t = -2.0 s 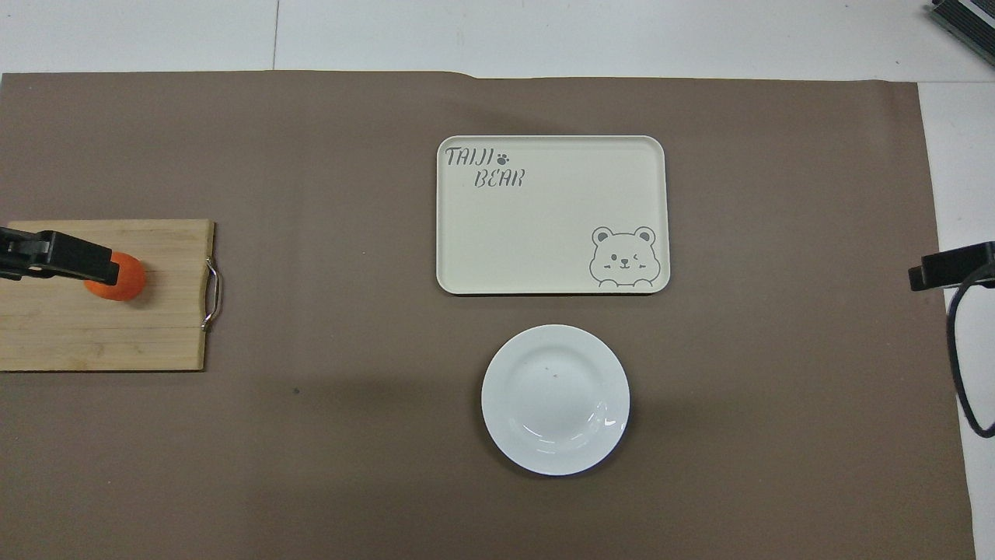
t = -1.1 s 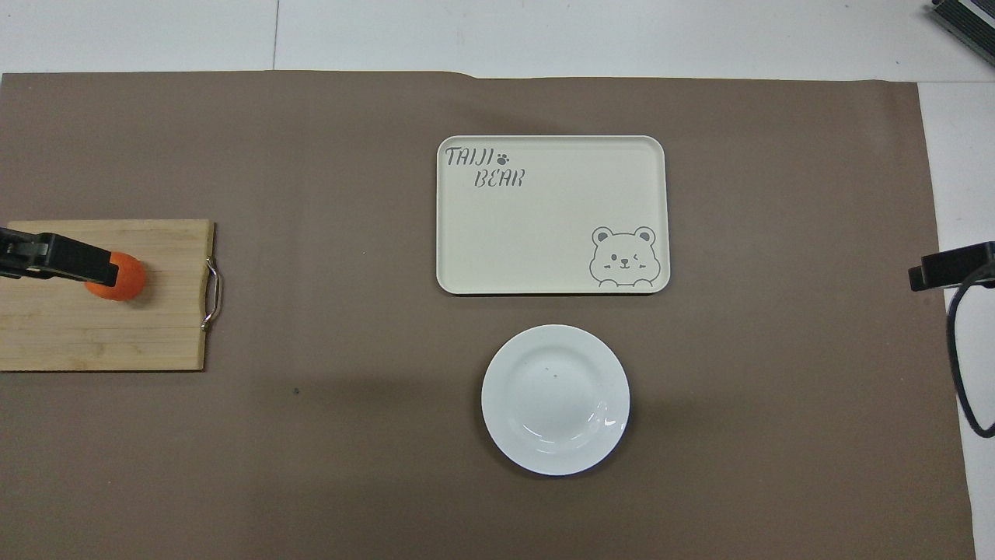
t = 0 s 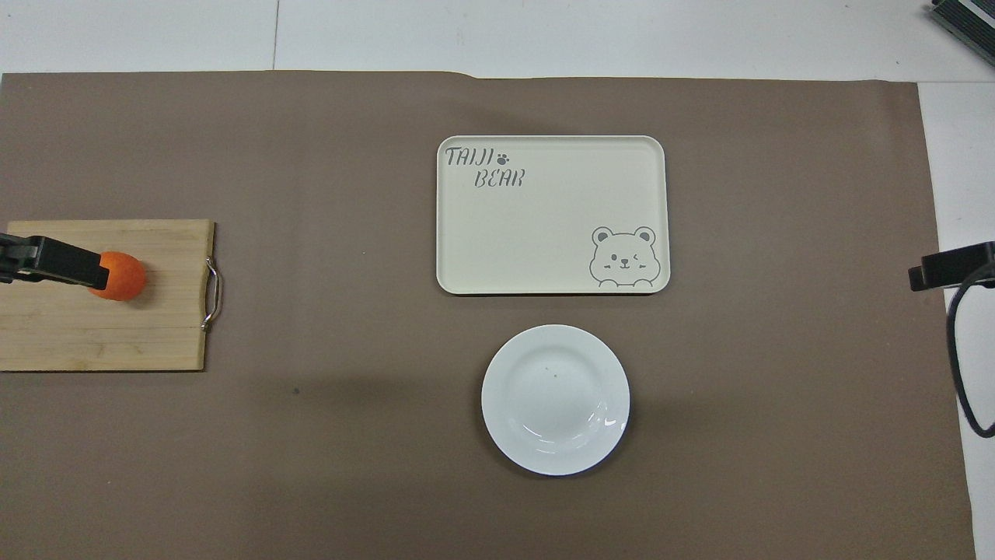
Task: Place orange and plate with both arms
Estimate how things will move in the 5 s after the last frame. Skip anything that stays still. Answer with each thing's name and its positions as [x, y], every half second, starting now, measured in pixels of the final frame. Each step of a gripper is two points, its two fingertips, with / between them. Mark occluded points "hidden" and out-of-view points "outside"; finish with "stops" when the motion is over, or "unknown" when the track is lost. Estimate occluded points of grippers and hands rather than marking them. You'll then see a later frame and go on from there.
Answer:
orange: [115, 275] [115, 275] [115, 275] [115, 275] [115, 275] [115, 275] [115, 274] [109, 262] [100, 235] [96, 230] [63, 239]
left gripper: [98, 266]/[106, 280] [91, 266]/[99, 280] [51, 267]/[63, 275] [43, 260]/[55, 267] [75, 258]/[82, 263] [123, 269]/[130, 274] [140, 274]/[144, 280] [136, 261]/[140, 267] [131, 230]/[137, 239] [133, 223]/[138, 235] [106, 234]/[111, 248]

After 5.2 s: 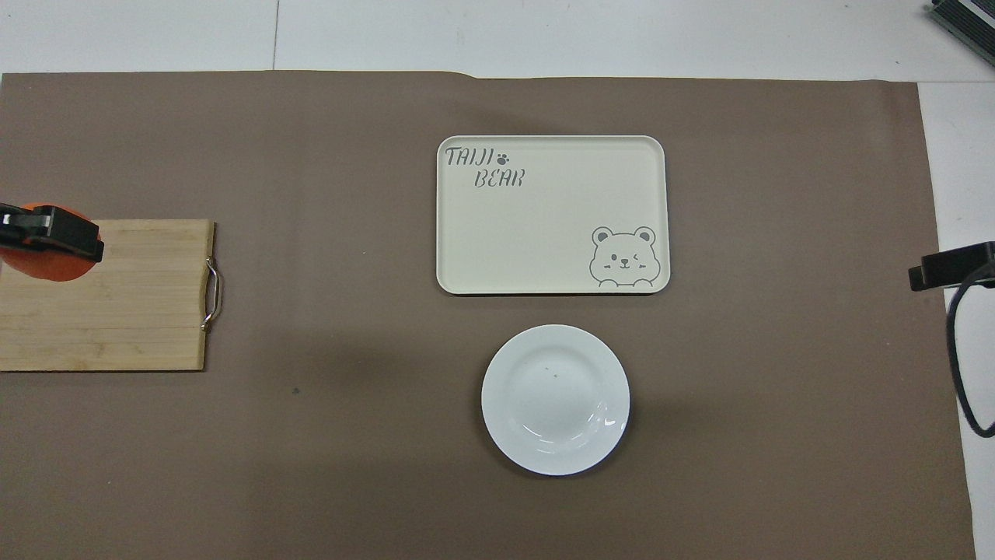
orange: [51, 243] [166, 258] [303, 288] [333, 294] hidden hidden [560, 415] hidden [558, 422] stops
left gripper: [96, 238]/[101, 252] [220, 251]/[218, 265] [359, 276]/[354, 288] [462, 307]/[456, 317] [558, 349]/[551, 357] [579, 384]/[564, 393] [580, 408]/[559, 417] [568, 372]/[554, 381] [512, 305]/[507, 313] [314, 240]/[306, 254] [152, 246]/[155, 260]
right gripper: [923, 269]/[910, 280] [923, 269]/[910, 280] [923, 269]/[910, 280] [923, 269]/[910, 280] [923, 269]/[910, 280] [923, 270]/[910, 281] [923, 270]/[909, 280] [915, 268]/[902, 278] [893, 272]/[878, 281] [793, 282]/[776, 289] [724, 325]/[704, 331]

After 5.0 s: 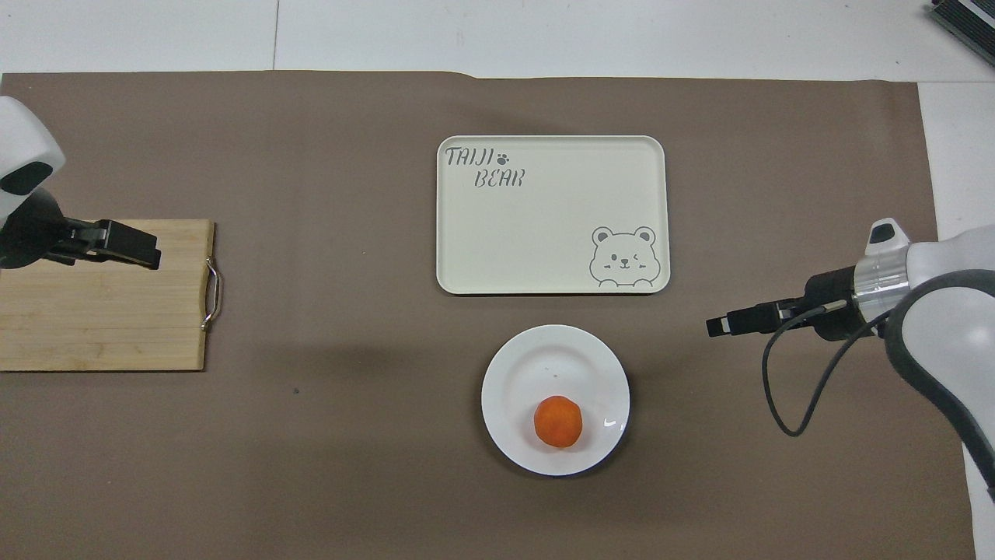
orange: [558, 422] [558, 422] [558, 422] [558, 422] [558, 422] [558, 422] [550, 420] [545, 417] [556, 389] [562, 347] [558, 275]
round white plate: [555, 400] [555, 400] [555, 400] [555, 400] [555, 400] [555, 400] [549, 399] [545, 396] [554, 367] [560, 325] [557, 257]
left gripper: [155, 246]/[159, 260] [123, 244]/[127, 260] stops
right gripper: [728, 322]/[707, 328] [699, 354]/[677, 357] [680, 371]/[658, 372] [633, 397]/[624, 398] [601, 402]/[620, 402] [592, 406]/[613, 404] [595, 405]/[606, 404] [596, 403]/[601, 403] [606, 375]/[611, 375] [612, 335]/[616, 335] [608, 273]/[613, 273]

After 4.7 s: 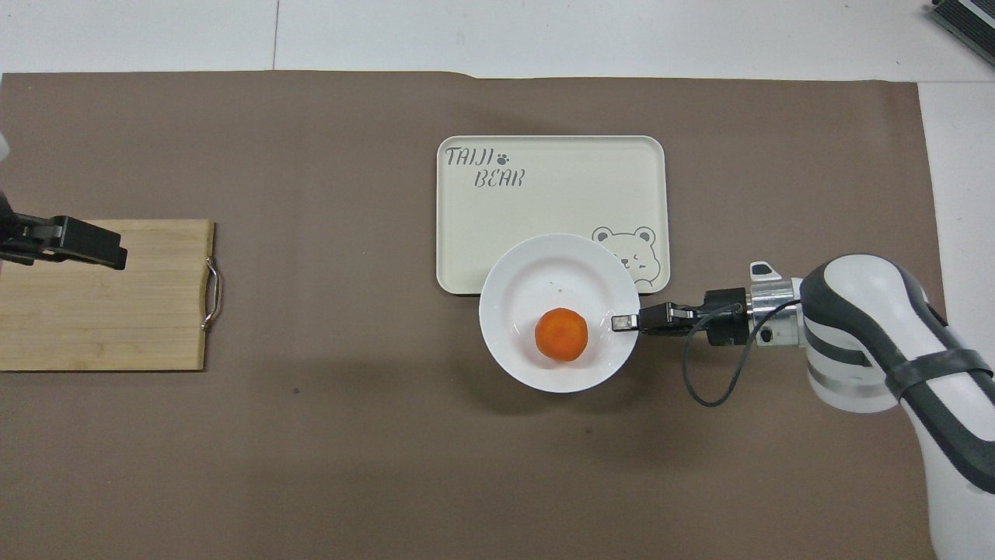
orange: [561, 334] [557, 249] [549, 209] [542, 222] [545, 239] stops
round white plate: [560, 313] [556, 234] [550, 195] [545, 207] [548, 220] stops
right gripper: [611, 324]/[616, 324] [607, 251]/[612, 252] [599, 215]/[603, 216] [591, 224]/[596, 225] [595, 236]/[600, 237] [591, 234]/[599, 238] [599, 222]/[616, 233] [633, 211]/[633, 221] [693, 207]/[684, 218] [798, 228]/[792, 242] [883, 260]/[871, 274]

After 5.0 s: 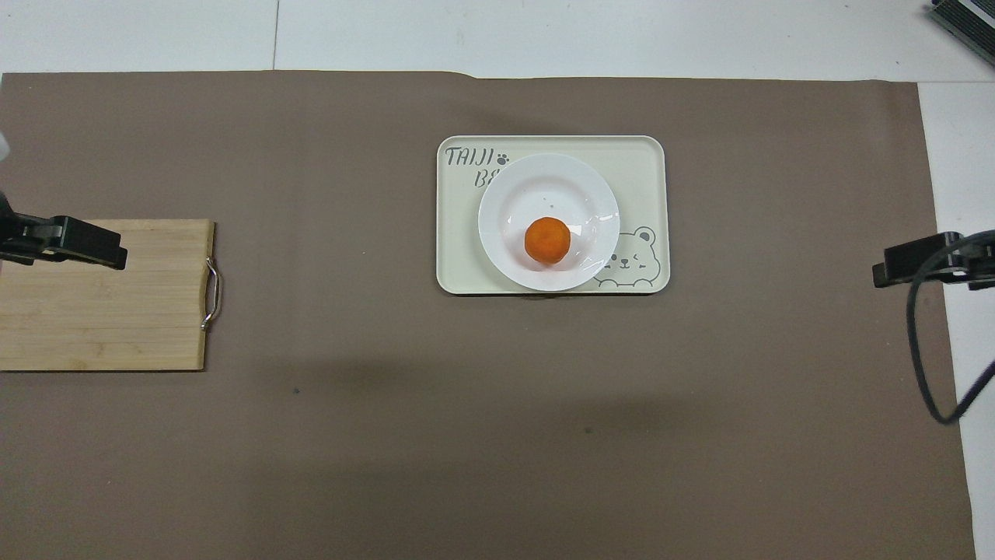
right gripper: [886, 261]/[874, 275] [897, 279]/[883, 291] [886, 296]/[873, 309] [913, 276]/[898, 289] [933, 261]/[916, 274] [920, 272]/[906, 282] [907, 284]/[895, 292] [911, 283]/[900, 291] stops

